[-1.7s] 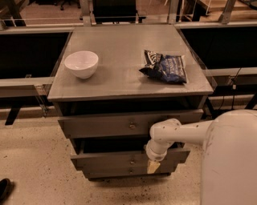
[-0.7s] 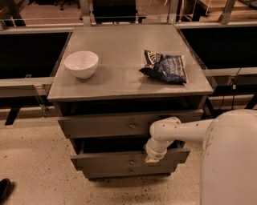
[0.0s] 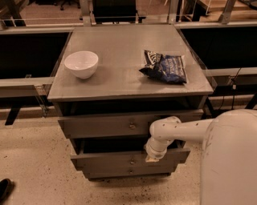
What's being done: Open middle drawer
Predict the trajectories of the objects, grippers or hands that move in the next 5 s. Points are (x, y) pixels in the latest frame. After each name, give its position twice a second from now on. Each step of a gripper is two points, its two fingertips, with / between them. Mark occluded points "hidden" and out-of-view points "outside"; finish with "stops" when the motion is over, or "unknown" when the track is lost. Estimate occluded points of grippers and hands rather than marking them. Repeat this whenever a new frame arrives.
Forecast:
robot gripper: (145, 151)/(146, 161) (145, 151)/(146, 161) (145, 151)/(146, 161) (145, 151)/(146, 162) (145, 151)/(146, 162) (144, 147)/(151, 175) (145, 141)/(157, 180) (148, 140)/(161, 177) (151, 143)/(161, 174) (152, 145)/(159, 168) (153, 148)/(156, 162)

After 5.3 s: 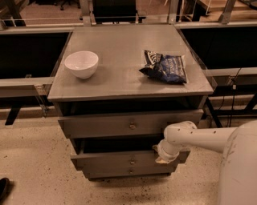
robot gripper: (153, 148)/(156, 162) (153, 148)/(156, 161) (153, 148)/(155, 161) (153, 148)/(155, 160) (153, 148)/(155, 160) (153, 148)/(156, 163) (153, 147)/(158, 167) (152, 147)/(161, 174) (151, 147)/(160, 178) (150, 148)/(156, 176) (150, 148)/(155, 172)

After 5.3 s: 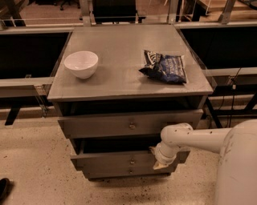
robot gripper: (149, 148)/(154, 169) (149, 148)/(153, 168) (149, 149)/(152, 165) (149, 149)/(152, 165) (149, 149)/(152, 163) (149, 149)/(152, 163) (149, 149)/(153, 166) (149, 149)/(153, 166) (149, 150)/(152, 161) stops

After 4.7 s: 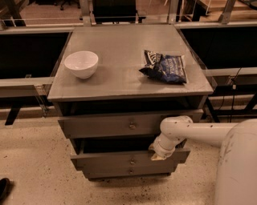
robot gripper: (149, 150)/(151, 160) (149, 150)/(151, 159) (149, 150)/(151, 159) (149, 150)/(151, 158) (149, 150)/(151, 158) (149, 150)/(152, 160) (149, 149)/(154, 167) (148, 145)/(157, 173) (147, 141)/(161, 180) (147, 146)/(158, 180) (148, 148)/(154, 175)

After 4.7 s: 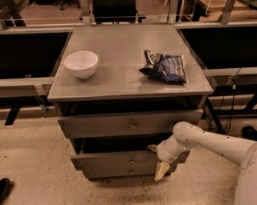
robot gripper: (147, 147)/(157, 180) (148, 148)/(153, 172) (148, 149)/(149, 164) (148, 149)/(149, 163) (148, 149)/(149, 161) (148, 149)/(149, 161) (148, 149)/(149, 160) (148, 149)/(149, 159) stops

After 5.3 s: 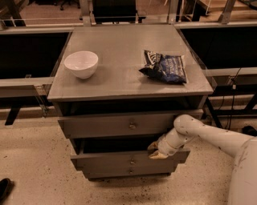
robot gripper: (148, 149)/(149, 157) (148, 149)/(149, 157) (148, 149)/(149, 158) (146, 146)/(155, 173) (143, 142)/(155, 183) (139, 144)/(151, 184) (135, 145)/(143, 176) (134, 147)/(137, 169) (134, 148)/(135, 165) (134, 148)/(135, 163) (134, 149)/(135, 161)

